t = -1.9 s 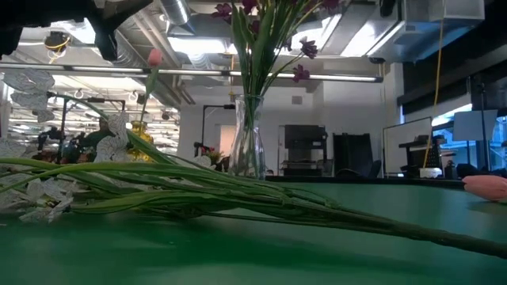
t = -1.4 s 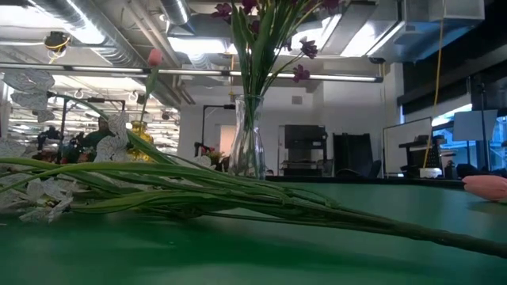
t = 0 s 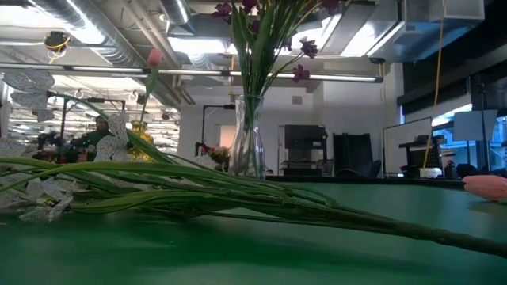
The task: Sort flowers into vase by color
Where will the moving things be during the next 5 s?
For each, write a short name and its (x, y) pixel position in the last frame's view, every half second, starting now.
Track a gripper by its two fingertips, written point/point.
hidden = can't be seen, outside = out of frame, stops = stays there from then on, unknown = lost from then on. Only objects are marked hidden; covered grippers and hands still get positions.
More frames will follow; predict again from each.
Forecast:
small white flower bunch: hidden hidden hidden hidden (150, 4) (140, 13) (151, 27) (162, 38) (154, 36) (146, 34) (145, 47)
robot's left gripper: outside outside outside outside outside (147, 7)/(147, 7) (149, 51)/(149, 51) (168, 55)/(168, 55) (153, 33)/(153, 33) (143, 40)/(143, 40) (143, 68)/(143, 68)
robot's right gripper: outside outside outside outside outside outside outside outside/(343, 4) (349, 17)/(347, 34) (351, 23)/(348, 41) (351, 22)/(348, 41)

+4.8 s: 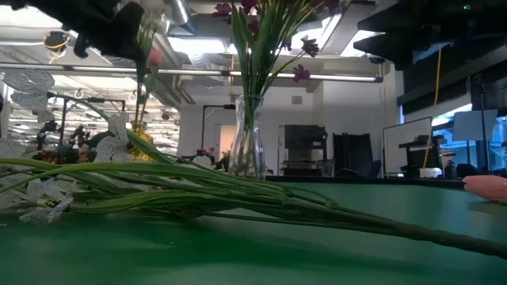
small white flower bunch: (145, 41) (146, 57) (145, 74) stops
white flower bunch with long leaves: (162, 187) (162, 187) (162, 187) (162, 187) (162, 187) (162, 187) (162, 187) (162, 187) (171, 192) (182, 191) (183, 190)
robot's left gripper: (144, 57)/(144, 57) (141, 74)/(144, 73) (134, 69)/(146, 64) (118, 49)/(123, 32) (114, 27)/(111, 1) (121, 32)/outside (83, 26)/outside (82, 42)/outside (93, 45)/(67, 5) stops
robot's right gripper: (351, 22)/(348, 41) (351, 22)/(348, 41) (351, 23)/(348, 41) outside/(352, 22) outside/(364, 8) outside/(378, 16) (331, 21)/(315, 63) (263, 143)/(275, 164) (253, 174)/(268, 192) (261, 141)/(271, 166) (258, 176)/(270, 191)

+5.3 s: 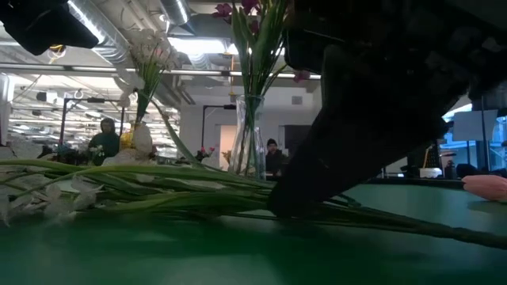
white flower bunch with long leaves: (184, 189) (168, 163) (253, 61) hidden hidden hidden hidden hidden hidden (174, 2) (173, 7)
robot's left gripper: (93, 45)/(67, 5) (95, 44)/(70, 5) outside outside outside outside outside outside outside outside outside
robot's right gripper: (260, 191)/(272, 198) (265, 192)/(265, 192) (247, 7)/(247, 10) outside outside outside outside outside outside outside outside

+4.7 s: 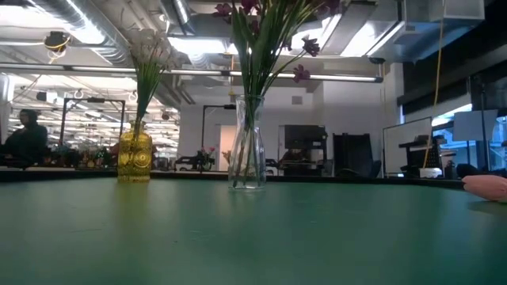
white flower bunch with long leaves: (174, 2) (172, 10) (170, 17) (179, 17) (157, 12) (160, 3) hidden (119, 2) (115, 10) (112, 17) (107, 18)
robot's left gripper: outside outside (179, 33)/(179, 33) (180, 24)/(180, 24) (152, 46)/(152, 46) outside outside outside (111, 9)/(111, 9) (112, 29)/(112, 29) (111, 41)/(111, 41)

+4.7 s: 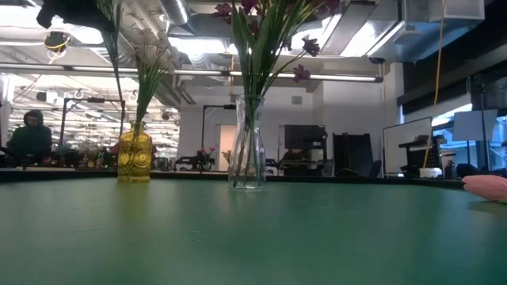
small white flower bunch: (150, 76) (150, 76) (150, 76) (150, 76) (150, 76) (151, 76) (163, 78) (162, 79) (157, 78) stops
white flower bunch with long leaves: (110, 20) (105, 17) (106, 20) (111, 26) (116, 31) (125, 43) (141, 58) (146, 69) (142, 73) (140, 72) (137, 71)
yellow glass vase: (135, 154) (135, 154) (135, 154) (135, 154) (135, 154) (135, 154) (147, 153) (146, 152) (140, 153) stops
robot's left gripper: (113, 29)/(113, 29) (104, 34)/(104, 34) (109, 16)/(109, 16) (114, 32)/(114, 32) (119, 34)/(119, 34) (129, 43)/(129, 43) (145, 58)/(145, 58) (145, 89)/(145, 89) (141, 86)/(145, 85) (126, 76)/(136, 72) (114, 70)/(122, 61)

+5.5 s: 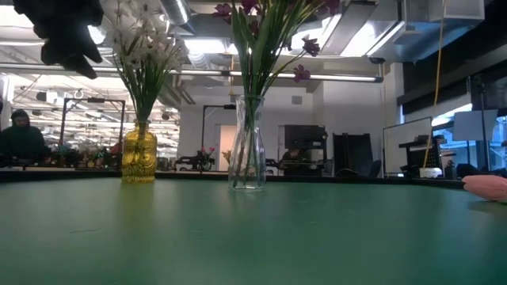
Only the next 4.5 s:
robot's left gripper: (96, 77)/(101, 62) (103, 29)/outside outside outside outside outside (138, 22)/outside (141, 11)/outside stops
robot's right gripper: outside outside/(415, 25) (492, 89)/(492, 102) outside outside outside outside outside outside outside

